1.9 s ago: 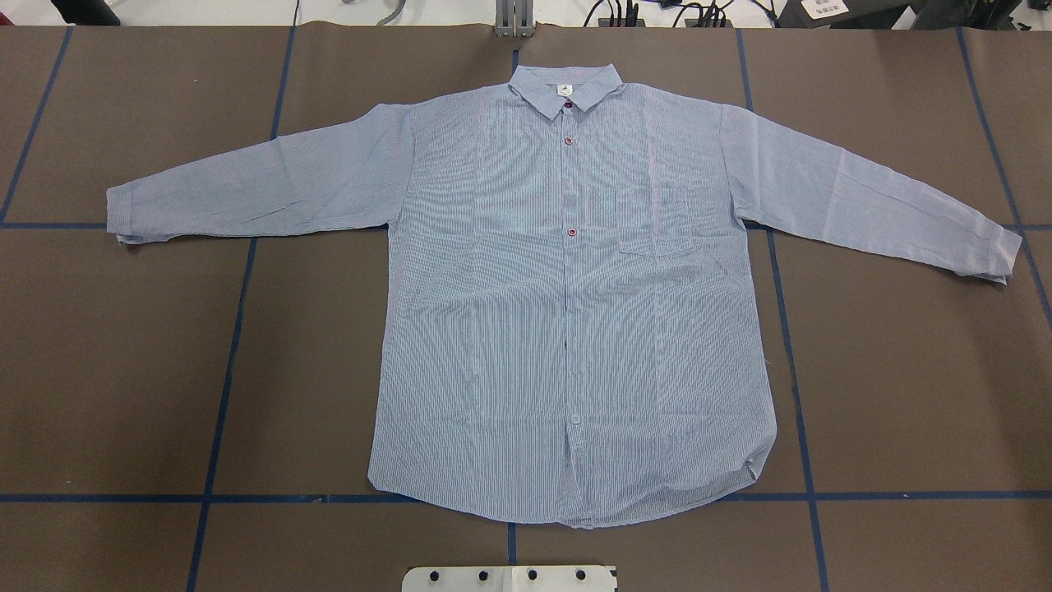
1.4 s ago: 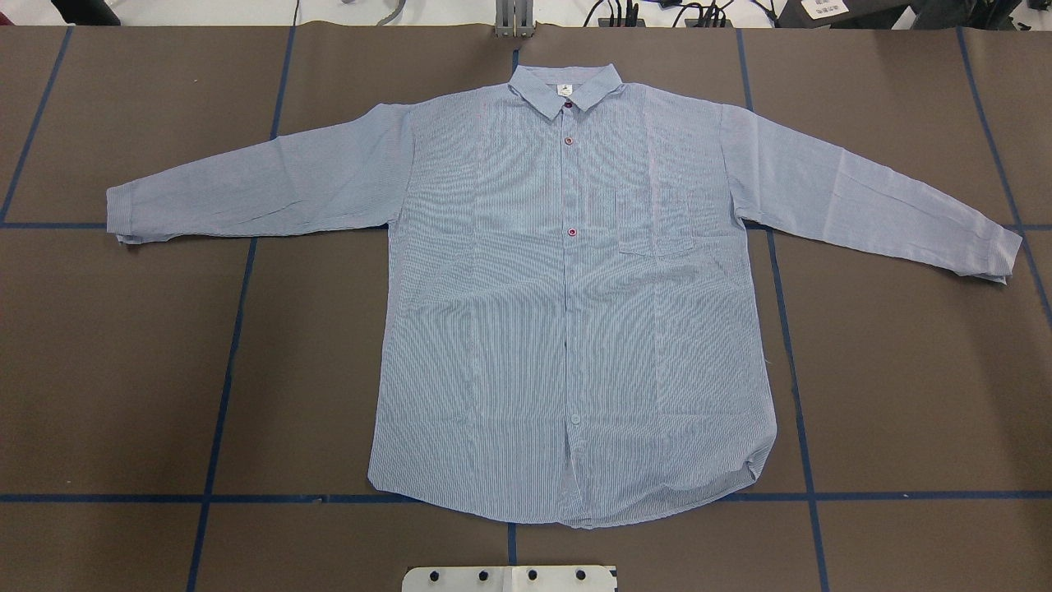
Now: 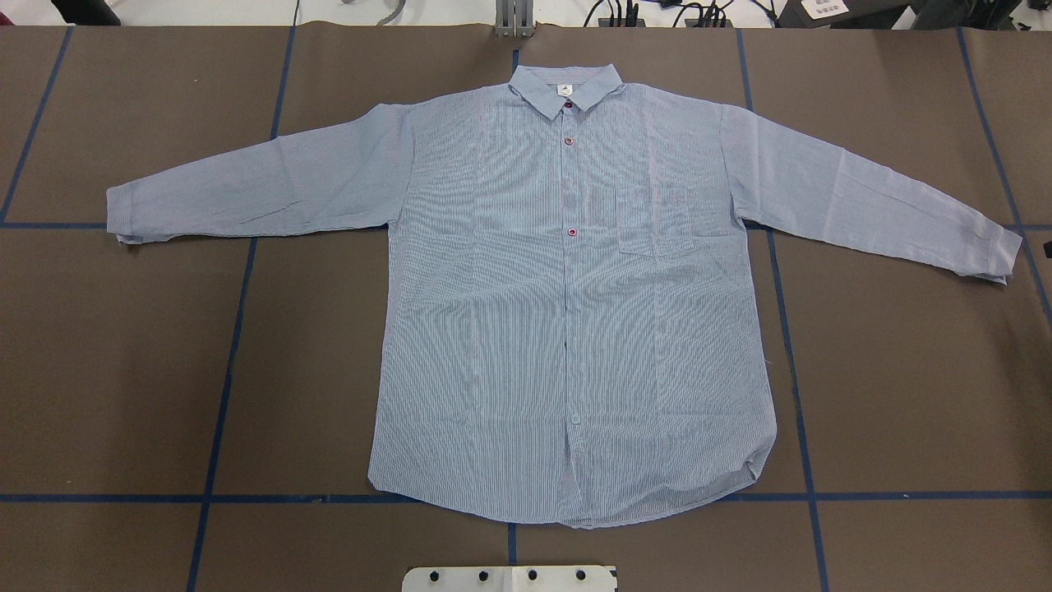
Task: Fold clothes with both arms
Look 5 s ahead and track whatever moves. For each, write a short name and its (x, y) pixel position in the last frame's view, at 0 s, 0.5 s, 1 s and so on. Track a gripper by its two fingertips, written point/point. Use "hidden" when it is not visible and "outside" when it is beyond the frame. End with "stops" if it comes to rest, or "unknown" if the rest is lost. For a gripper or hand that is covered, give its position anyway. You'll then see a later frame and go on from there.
light blue striped shirt: (569, 280) (569, 280) (569, 280) (569, 280) (569, 280) (569, 280) (569, 280) (563, 278) (553, 281) (544, 286) (540, 288)
robot's right gripper: (1048, 251)/outside (1010, 254)/outside (998, 274)/(1042, 271) (995, 279)/(1022, 277) (995, 280)/(1011, 279) (997, 277)/(999, 277) (998, 240)/(1000, 240) (978, 163)/(980, 163) (814, 158)/(816, 158) (668, 155)/(670, 154) (572, 126)/(574, 125)

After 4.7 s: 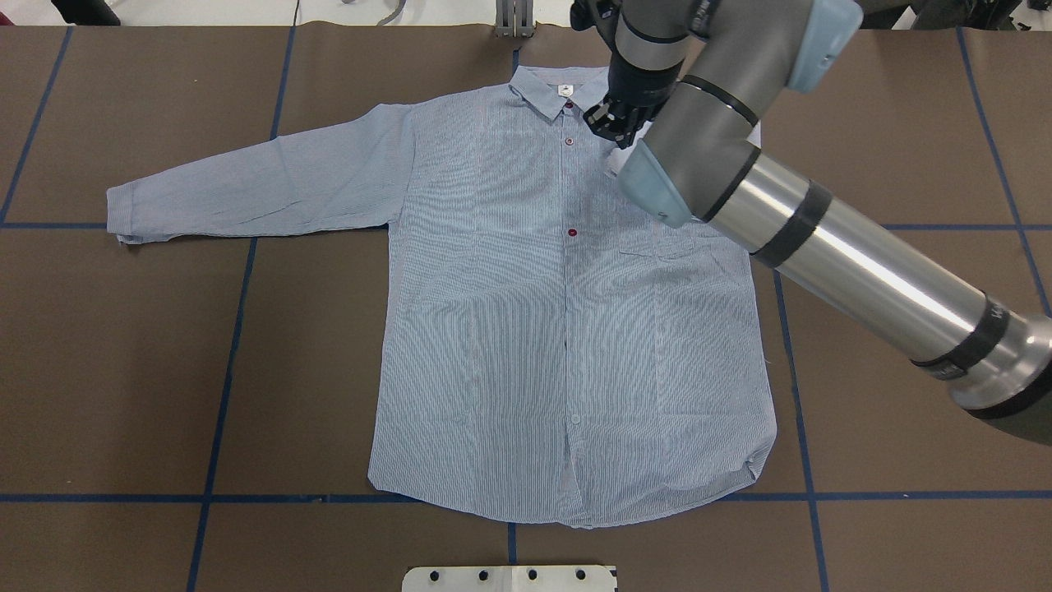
robot's right gripper: (622, 144)/(624, 143) (554, 127)/(556, 126) (532, 163)/(533, 162) (498, 167)/(513, 160) (447, 163)/(503, 143) (485, 177)/(541, 166) (502, 183)/(555, 182) (492, 188)/(543, 187) (460, 192)/(513, 190) (405, 192)/(460, 189) (376, 181)/(435, 181)

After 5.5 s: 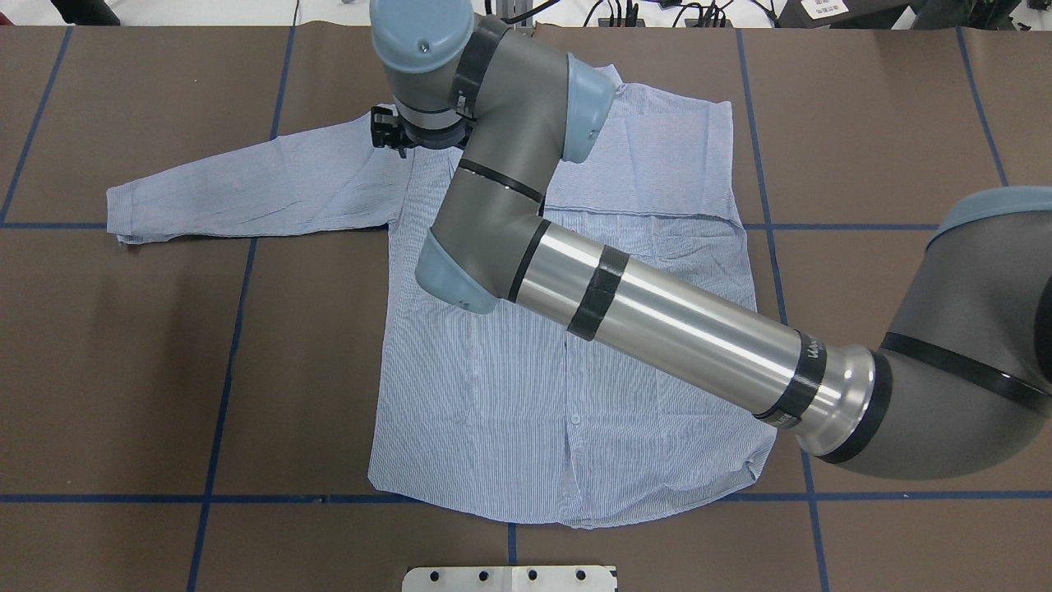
light blue striped shirt: (539, 289) (539, 289) (539, 289) (539, 289) (539, 289) (539, 289) (539, 289) (540, 290) (547, 292) (557, 293) (566, 297)
robot's left gripper: outside (25, 204)/(75, 183) (68, 219)/(111, 201) (96, 222)/(132, 209) (104, 223)/(131, 213) (109, 223)/(128, 216) (124, 215)/(125, 215) (150, 185)/(150, 185) (250, 93)/(250, 93) (395, 51)/(396, 51) (481, 10)/(481, 10)
robot's right gripper: (410, 152)/(477, 155) (511, 142)/(581, 137) (536, 147)/(606, 140) (537, 149)/(606, 142) (536, 153)/(605, 146) (535, 156)/(603, 149) (537, 158)/(606, 151) (585, 155)/(653, 148) (685, 164)/(754, 158) (785, 172)/(855, 161) (808, 169)/(878, 158)

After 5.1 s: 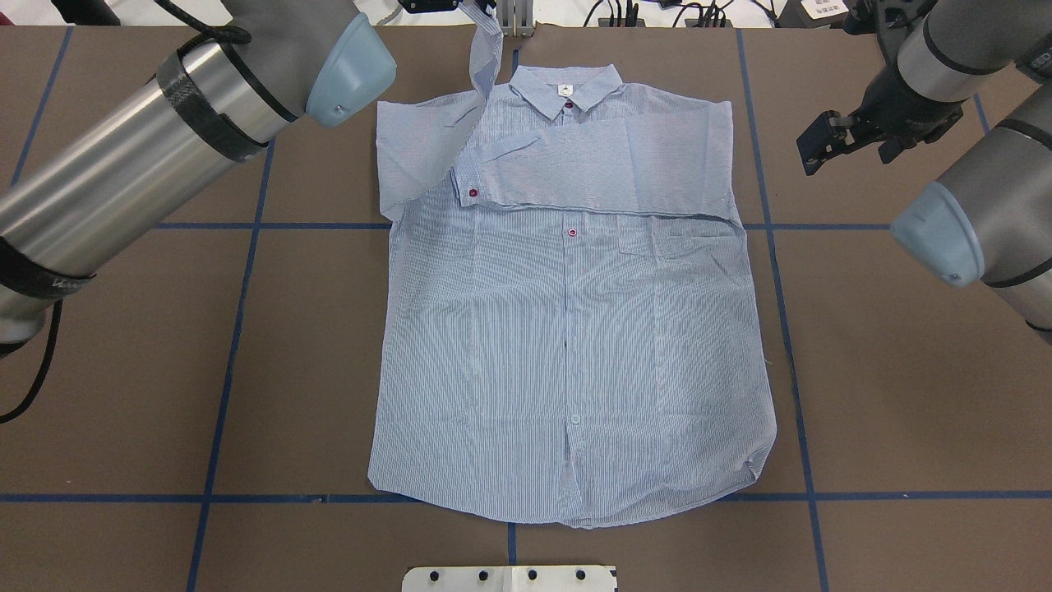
robot's left gripper: (488, 6)/(489, 5) (529, 28)/(529, 27) (571, 124)/(571, 124) (620, 205)/(621, 204) (657, 224)/(659, 222) (650, 229)/(701, 193) (562, 234)/(615, 198) (427, 233)/(486, 206) (366, 221)/(426, 195) (358, 220)/(418, 195) (356, 220)/(417, 196)
robot's right gripper: (808, 169)/(878, 158) (809, 169)/(879, 157) (810, 170)/(880, 159) (811, 171)/(881, 160) (811, 170)/(882, 160) (808, 169)/(878, 160) (813, 194)/(884, 194) (768, 279)/(836, 286) (743, 357)/(809, 369) (722, 428)/(788, 440) (714, 462)/(780, 472)

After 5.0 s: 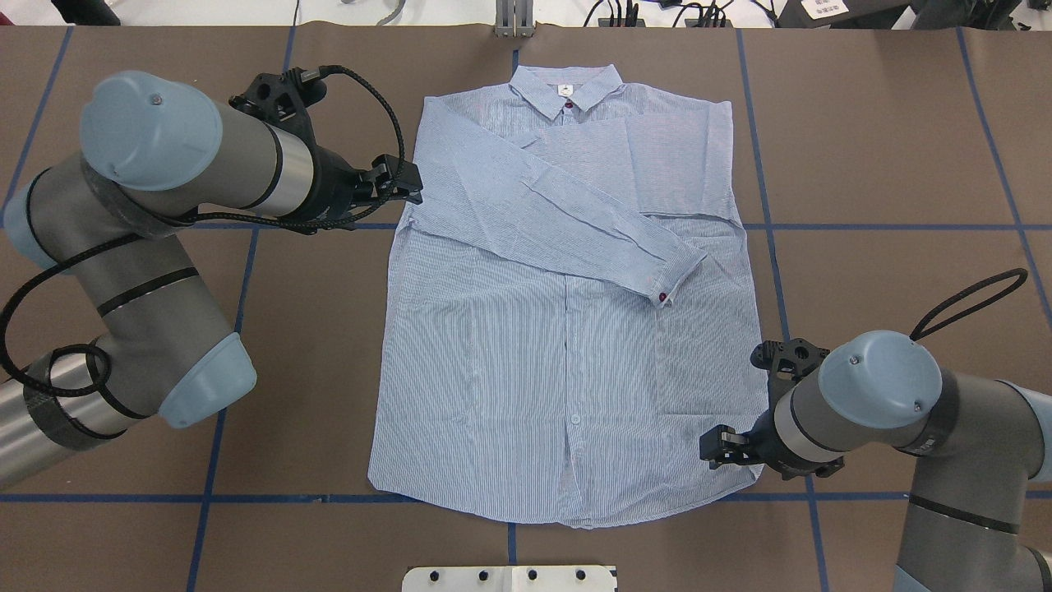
robot's left gripper: (356, 220)/(417, 196) (355, 219)/(416, 196) (353, 220)/(412, 198) (346, 270)/(407, 248) (365, 410)/(424, 386) (359, 459)/(415, 437) (360, 472)/(411, 452) (366, 471)/(403, 457) (376, 468)/(392, 462) (383, 465)/(384, 465) (376, 457)/(377, 457)
robot's right gripper: (714, 460)/(780, 470) (721, 473)/(769, 480) (737, 478)/(739, 478) (734, 467)/(735, 467) (732, 453)/(732, 453) (729, 449)/(729, 449) stops

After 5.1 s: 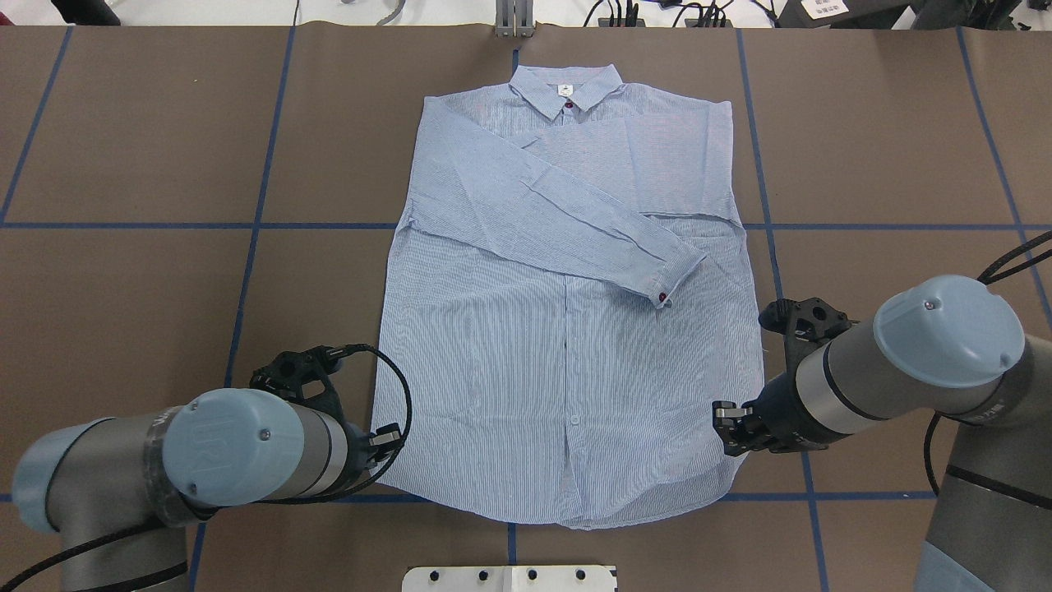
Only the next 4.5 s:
light blue striped shirt: (569, 307) (549, 348) (531, 394) (531, 379) (533, 331) (531, 303) (528, 288) (524, 279) stops
robot's left gripper: (371, 458)/(371, 458) (340, 508)/(341, 508) outside (337, 507)/(338, 506) (331, 338)/(331, 338) (338, 270)/(338, 270) (321, 214)/(322, 214) (315, 186)/(316, 186) (339, 171)/(340, 171) (339, 169)/(340, 168)
robot's right gripper: (728, 447)/(728, 447) (729, 503)/(729, 503) (739, 561)/(739, 561) (724, 462)/(724, 462) (695, 379)/(696, 379) (691, 282)/(692, 282) (700, 218)/(700, 218) (697, 192)/(697, 192) (678, 173)/(679, 173) (680, 167)/(681, 167)

